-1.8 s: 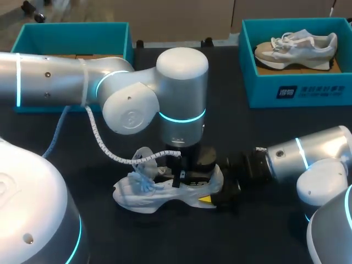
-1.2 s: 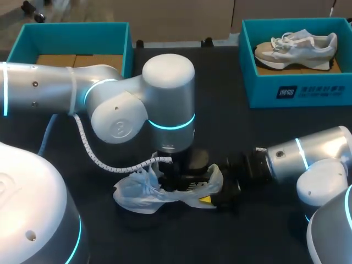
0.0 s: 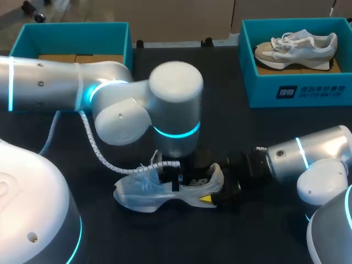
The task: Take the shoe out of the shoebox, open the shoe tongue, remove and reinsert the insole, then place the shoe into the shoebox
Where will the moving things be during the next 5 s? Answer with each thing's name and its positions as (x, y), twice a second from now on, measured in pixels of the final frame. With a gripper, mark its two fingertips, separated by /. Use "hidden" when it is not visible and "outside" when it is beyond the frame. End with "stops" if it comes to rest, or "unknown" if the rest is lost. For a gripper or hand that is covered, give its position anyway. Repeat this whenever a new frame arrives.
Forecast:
blue and black insole: (170, 185) (171, 183) (171, 180) (173, 174) (175, 176) stops
robot's left gripper: (176, 186)/(176, 187) (175, 177)/(175, 178) (173, 172)/(173, 172) (173, 166)/(173, 167) (179, 159)/(180, 174) (183, 157)/(184, 170) (191, 165)/(191, 167) (194, 162)/(194, 162) (190, 160)/(192, 180) (192, 167)/(194, 183) (192, 168)/(195, 181)

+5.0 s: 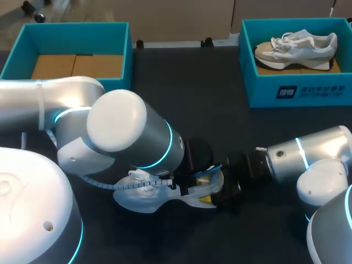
blue and black insole: (177, 178) (177, 178) (184, 172) (198, 156) (204, 127) (196, 109) (195, 89) (194, 63) (179, 56) (163, 64) (153, 72)
robot's left gripper: (192, 168)/(195, 181) (192, 170)/(194, 180) (199, 169)/(200, 171) (215, 149)/(216, 151) (221, 114)/(221, 115) (208, 105)/(207, 107) (208, 77)/(208, 79) (201, 34)/(200, 35) (190, 39)/(189, 40) (157, 45)/(156, 46) (154, 54)/(153, 55)

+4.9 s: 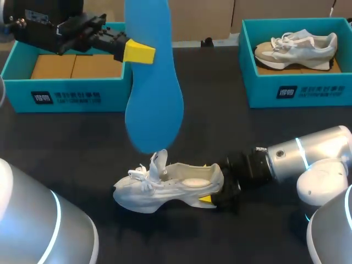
white sneaker: (167, 186) (168, 186) (168, 185) (168, 185) (168, 185) (168, 185) (168, 185) (168, 185) (168, 185) (167, 184) (163, 176)
robot's right gripper: (200, 200)/(197, 177) (200, 199)/(198, 177) (206, 195)/(204, 169) (206, 186)/(204, 161) (202, 189)/(200, 163) (202, 192)/(200, 165) (199, 180)/(196, 154) (189, 173)/(186, 149) (185, 180)/(184, 160) (185, 173)/(184, 171) (180, 167)/(180, 166)

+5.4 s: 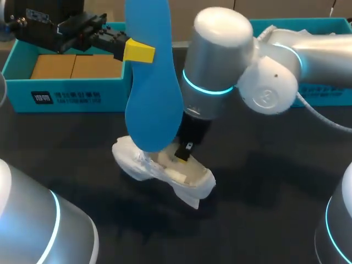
white sneaker: (164, 167) (167, 164) (175, 160) (184, 157) (189, 159) stops
blue and black insole: (153, 71) (153, 71) (153, 71) (153, 71) (153, 71) (153, 71) (153, 71) (153, 71) (153, 71) (153, 71) (163, 67)
robot's right gripper: (182, 162)/(183, 161) (185, 162)/(186, 161) (193, 163)/(194, 162) (195, 166)/(196, 165) (199, 163)/(200, 163) (198, 167)/(199, 167) (190, 162)/(204, 164) (197, 150)/(220, 157) (204, 123)/(220, 134) (228, 103)/(233, 119) (232, 94)/(235, 113)

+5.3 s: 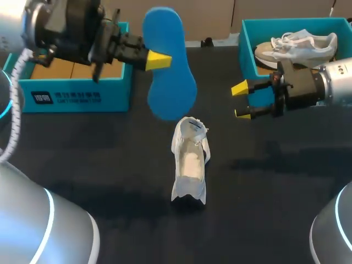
blue and black insole: (169, 65) (175, 67) (179, 73) (185, 82) (189, 89) (186, 90) (193, 93) (196, 97) stops
robot's left gripper: (171, 58)/(171, 60) (178, 62)/(178, 65) (180, 71)/(180, 74) (184, 87)/(184, 88) (189, 95)/(188, 97) (187, 96)/(186, 98) (195, 100)/(194, 101) (198, 106)/(198, 107) (202, 107)/(202, 108) stops
robot's right gripper: (232, 94)/(235, 113) (232, 94)/(235, 113) (232, 94)/(235, 113) (232, 94)/(235, 113) (232, 94)/(235, 113) (232, 94)/(235, 113) (232, 92)/(235, 112) (220, 78)/(222, 101) (207, 77)/(209, 100) (205, 85)/(205, 97) (203, 84)/(204, 95)

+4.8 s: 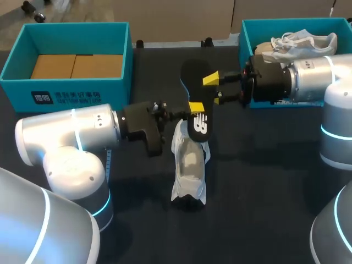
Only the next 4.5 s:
blue and black insole: (198, 99) (197, 99) (197, 100) (197, 99) (197, 99) (197, 99) (198, 105) (198, 111) stops
robot's left gripper: (203, 108)/(202, 109) (203, 108)/(202, 109) (203, 109)/(202, 109) (203, 108)/(202, 109) (203, 108)/(202, 109) (204, 107)/(202, 111) (185, 94)/(177, 112) (166, 85)/(152, 101) (166, 57)/(147, 75) (185, 38)/(158, 55)
robot's right gripper: (203, 84)/(204, 96) (203, 86)/(203, 96) (203, 88)/(203, 96) (202, 88)/(202, 96) (200, 90)/(200, 95) (199, 93)/(199, 94) (201, 98)/(201, 99) (200, 106)/(200, 107) stops

